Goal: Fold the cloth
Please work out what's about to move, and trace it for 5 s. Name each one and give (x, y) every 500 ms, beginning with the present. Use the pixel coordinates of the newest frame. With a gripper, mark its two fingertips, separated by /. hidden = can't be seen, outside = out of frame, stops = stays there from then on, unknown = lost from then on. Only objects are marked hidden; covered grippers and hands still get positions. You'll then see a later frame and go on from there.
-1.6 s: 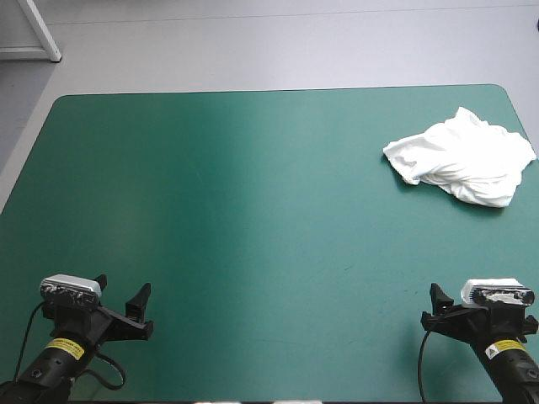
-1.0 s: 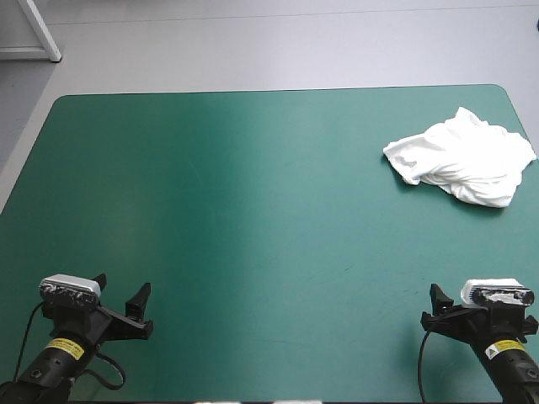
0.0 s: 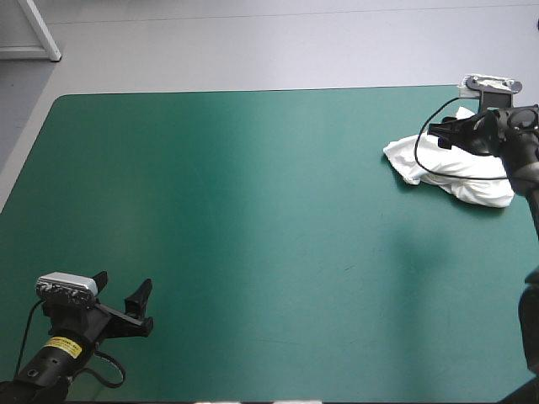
white cloth: (466, 157) (434, 156) (403, 154) (302, 184) (246, 223) stops
left gripper: (104, 272)/(149, 279) (104, 271)/(149, 279) (104, 270)/(149, 278) (103, 267)/(148, 275) (103, 267)/(148, 275) (103, 259)/(149, 268) (114, 211)/(158, 218) (162, 164)/(197, 170) (185, 158)/(214, 160) (198, 168)/(214, 169) (212, 175)/(217, 176)
right gripper: (443, 147)/(477, 151) (420, 150)/(441, 152) (397, 152)/(404, 153) (300, 182)/(304, 180) (237, 222)/(244, 216) (240, 211)/(264, 193) (281, 237)/(313, 220) (325, 276)/(358, 257) (337, 280)/(372, 261) (325, 275)/(357, 256) (290, 273)/(315, 256)

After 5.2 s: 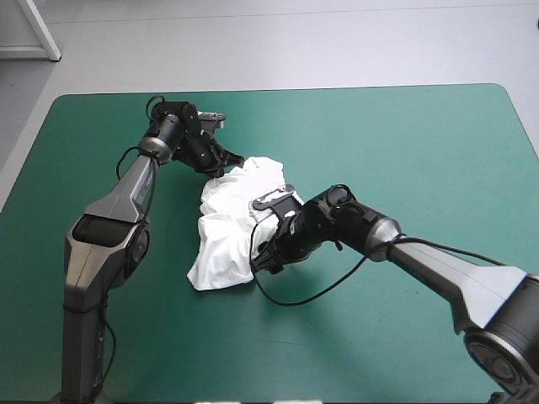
white cloth: (245, 221) (244, 222) (257, 221) (278, 179) (277, 134) (217, 192) (147, 281) (157, 286) (157, 284) (157, 284) (165, 277)
left gripper: (215, 175)/(219, 176) (215, 175)/(219, 176) (213, 172)/(217, 173) (163, 88)/(169, 89) outside outside (108, 98)/(115, 99) (144, 152)/(156, 154) (120, 181)/(154, 185) (96, 241)/(133, 245) (110, 256)/(137, 258)
right gripper: (270, 274)/(291, 258) (267, 268)/(277, 260) (291, 238)/(296, 235) (379, 139)/(387, 136) outside outside (384, 75)/(439, 58) (357, 145)/(402, 127) (385, 175)/(431, 157) (404, 186)/(453, 170) (426, 199)/(479, 182)

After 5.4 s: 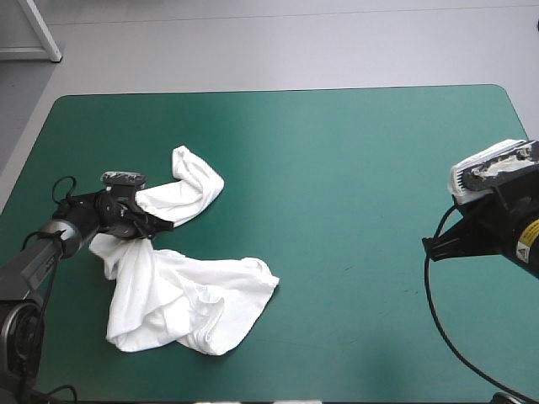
white cloth: (179, 266) (253, 249) (283, 248) (297, 248) (297, 248) (297, 248) (297, 248) (297, 248) (297, 248) (298, 248) (281, 195)
left gripper: (135, 235)/(140, 237) (293, 205)/(296, 209) (344, 224)/(348, 231) (351, 212)/(366, 227) (278, 203)/(304, 221) (204, 234)/(231, 250) (193, 266)/(218, 279) (208, 275)/(220, 283) (211, 276)/(216, 279) (212, 276)/(216, 279) (183, 192)/(188, 195)
right gripper: (463, 210)/(521, 192) (463, 203)/(522, 185) (468, 199)/(527, 182) (461, 194)/(518, 179) (434, 194)/(486, 183) (393, 200)/(440, 190) (382, 204)/(422, 197) (391, 195)/(425, 190) (382, 183)/(411, 180) (379, 185)/(389, 184) (399, 117)/(405, 116)

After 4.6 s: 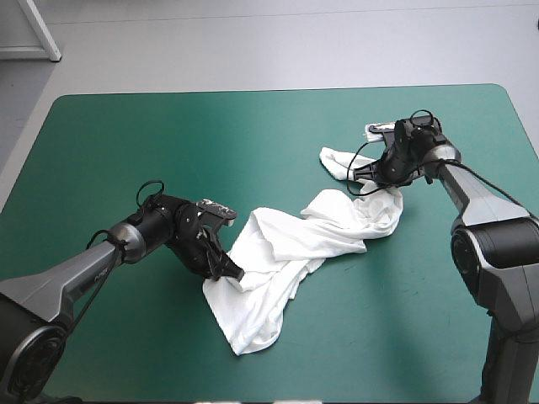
white cloth: (298, 248) (276, 181) (284, 129) (289, 126) (289, 162) (290, 180) stops
left gripper: (212, 276)/(216, 279) (175, 170)/(180, 173) (77, 92)/(83, 95) (69, 79)/(74, 81) (135, 114)/(141, 115) (176, 135)/(183, 137) (172, 133)/(194, 134) (152, 145)/(187, 148) (137, 227)/(176, 229) (155, 234)/(191, 238) (175, 231)/(197, 234)
right gripper: (379, 186)/(384, 185) (404, 99)/(410, 98) (489, 49)/(496, 48) (491, 49)/(498, 48) (420, 88)/(426, 87) (376, 115)/(386, 114) (380, 121)/(404, 119) (400, 147)/(433, 144) (416, 174)/(450, 172) (418, 173)/(452, 172) (411, 184)/(441, 183)

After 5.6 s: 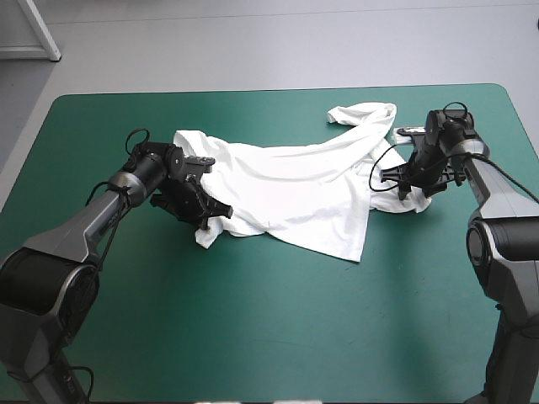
white cloth: (295, 181) (296, 165) (298, 150) (319, 160) (336, 184) (340, 210) (335, 205) stops
left gripper: (199, 227)/(204, 229) (143, 158)/(149, 160) (89, 90)/(95, 93) (97, 95)/(103, 97) (133, 126)/(138, 128) (181, 161)/(186, 163) (182, 145)/(200, 148) (163, 156)/(192, 160) (165, 182)/(194, 185) (176, 210)/(202, 213) (188, 235)/(206, 237)
right gripper: (402, 199)/(427, 197) (459, 148)/(476, 147) (515, 99)/(523, 98) outside outside (440, 136)/(446, 135) (409, 130)/(430, 130) (422, 142)/(455, 141) (433, 170)/(469, 169) (440, 202)/(477, 202) (444, 228)/(483, 229)

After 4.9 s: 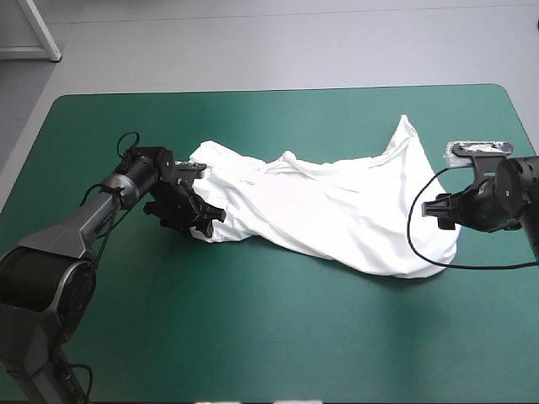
white cloth: (334, 204) (334, 204) (334, 202) (332, 154) (330, 131) (330, 156) (330, 182) (324, 184) stops
left gripper: (184, 234)/(208, 237) (196, 236)/(203, 238) (199, 230)/(204, 232) (166, 126)/(171, 128) (150, 70)/(156, 72) (170, 112)/(176, 114) (190, 153)/(196, 155) (211, 144)/(217, 146) (191, 139)/(219, 144) (180, 189)/(210, 194) (174, 217)/(205, 222)
right gripper: (446, 229)/(484, 230) (426, 248)/(464, 250) (427, 243)/(439, 243) (474, 138)/(481, 137) (497, 72)/(504, 71) (470, 92)/(477, 91) (444, 112)/(450, 111) (418, 129)/(425, 128) (418, 134)/(450, 133) (422, 178)/(458, 179) (424, 204)/(462, 205)

